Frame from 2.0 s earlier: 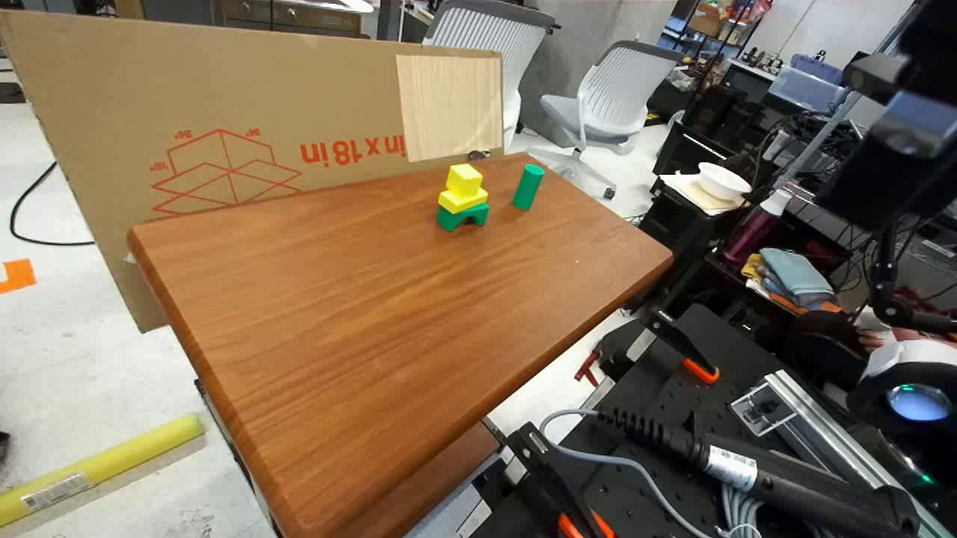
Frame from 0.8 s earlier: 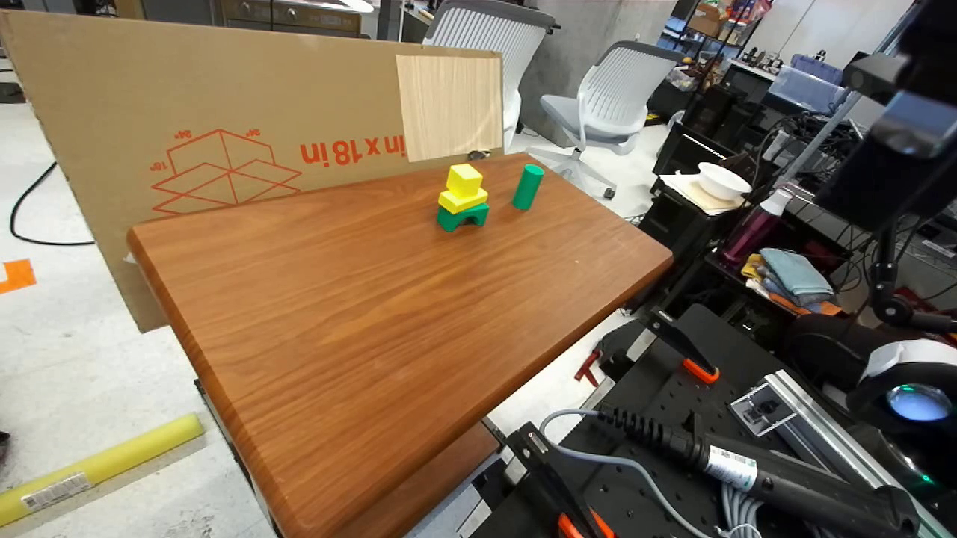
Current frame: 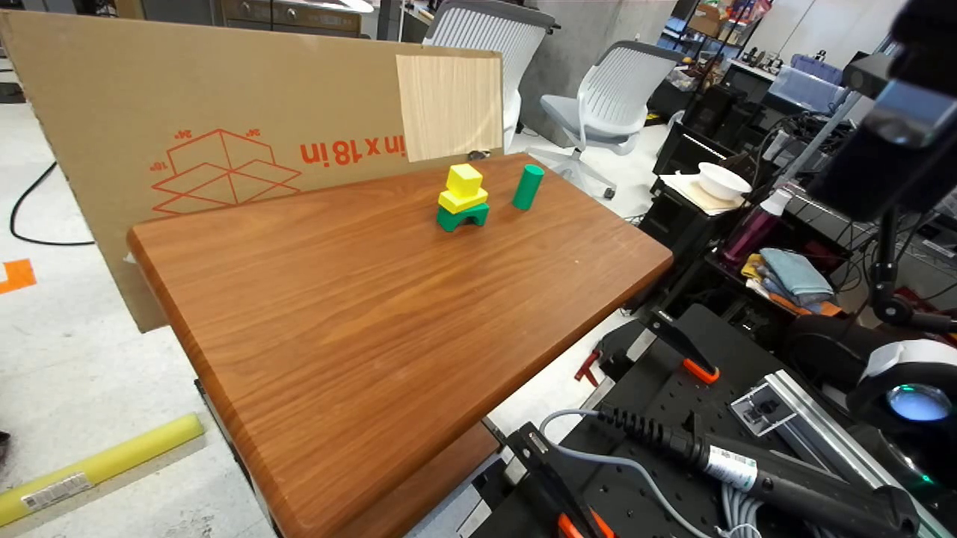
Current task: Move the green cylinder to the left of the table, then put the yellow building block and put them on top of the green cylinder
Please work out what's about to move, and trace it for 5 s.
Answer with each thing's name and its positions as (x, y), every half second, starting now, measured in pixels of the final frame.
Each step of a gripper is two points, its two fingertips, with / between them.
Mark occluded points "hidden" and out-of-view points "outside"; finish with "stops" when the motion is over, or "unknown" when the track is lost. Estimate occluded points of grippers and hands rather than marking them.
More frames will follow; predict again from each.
gripper: (901, 204)/(838, 210) (772, 159)/(683, 127) (608, 142)/(518, 109) (560, 130)/(488, 101) (552, 134)/(492, 111) (550, 156)/(494, 138) (552, 157)/(496, 141) (557, 166)/(501, 153) (556, 186)/(500, 176) (551, 185)/(497, 177) (528, 184)/(507, 181)

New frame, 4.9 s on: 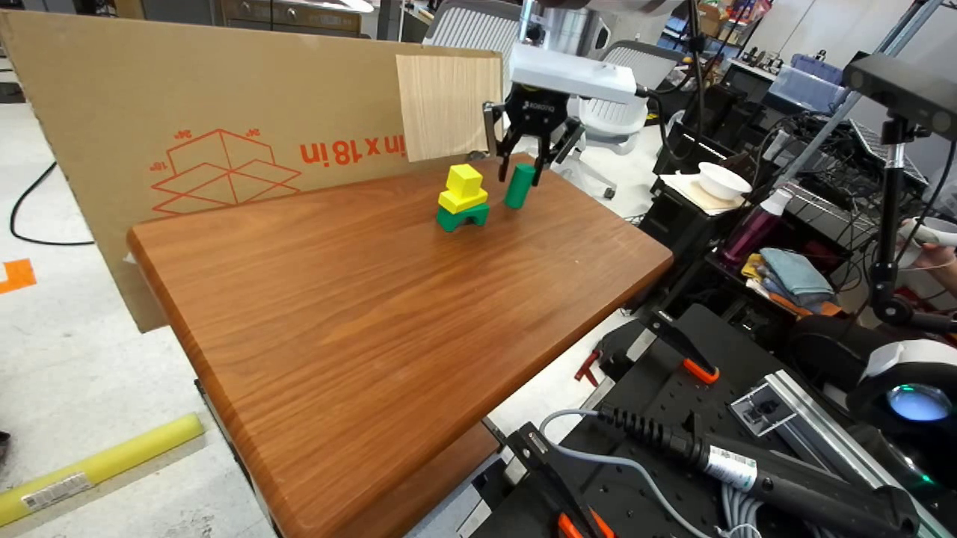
green cylinder: (519, 185) (514, 184) (514, 193) (491, 221) (467, 250) (446, 276) stops
gripper: (533, 184)/(503, 180) (526, 182)/(505, 179) (526, 191)/(502, 191) (474, 253)/(446, 257) (460, 268)/(430, 275) (479, 247)/(409, 265) (505, 164)/(432, 169) (521, 132)/(454, 130) (495, 153)/(431, 155) (484, 165)/(423, 169) (470, 186)/(435, 190)

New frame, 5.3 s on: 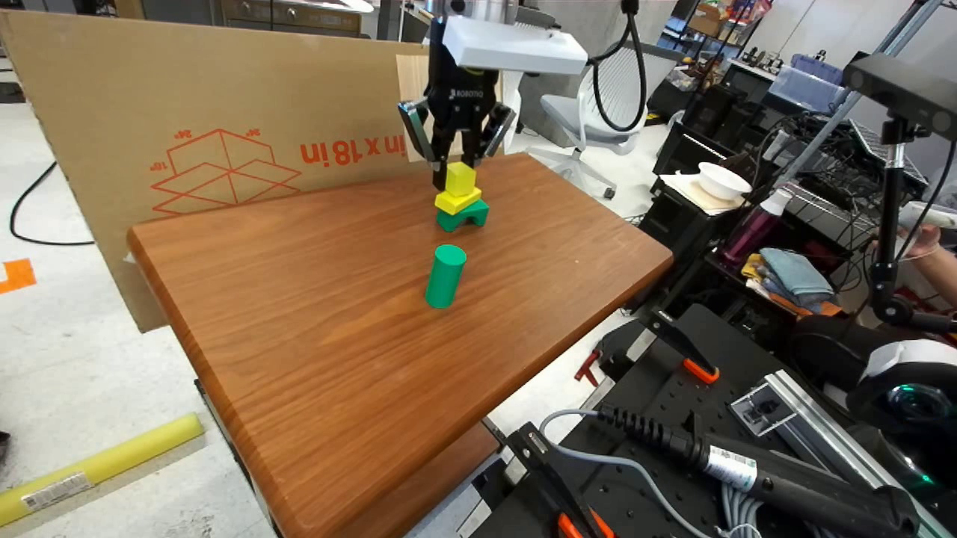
yellow cube: (459, 179) (456, 175) (438, 151) (442, 189) (462, 223) (475, 242) (477, 240) (474, 240) (467, 242) (459, 245) (452, 241)
gripper: (463, 185)/(440, 187) (461, 180)/(439, 182) (441, 158)/(416, 161) (440, 203)/(413, 210) (461, 225)/(434, 234) (475, 246)/(450, 258) (474, 236)/(449, 248) (475, 244)/(450, 256) (466, 240)/(441, 252) (458, 245)/(432, 257) (454, 239)/(427, 251)

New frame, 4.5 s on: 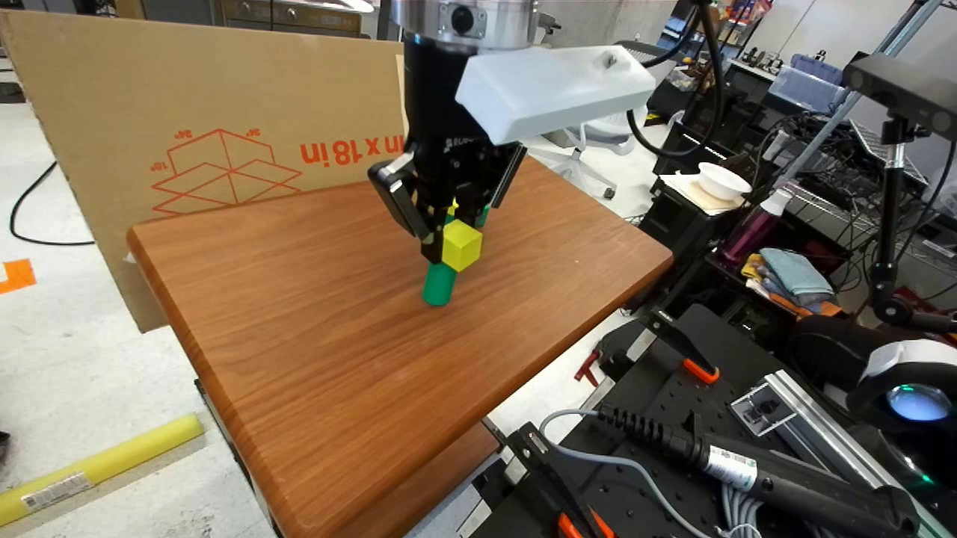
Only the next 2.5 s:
yellow cube: (459, 245) (452, 241) (445, 238) stops
gripper: (458, 245)/(432, 257) (454, 239)/(428, 251) (444, 238)/(418, 249) (460, 229)/(400, 254) (464, 196)/(388, 223) (523, 172)/(451, 189)

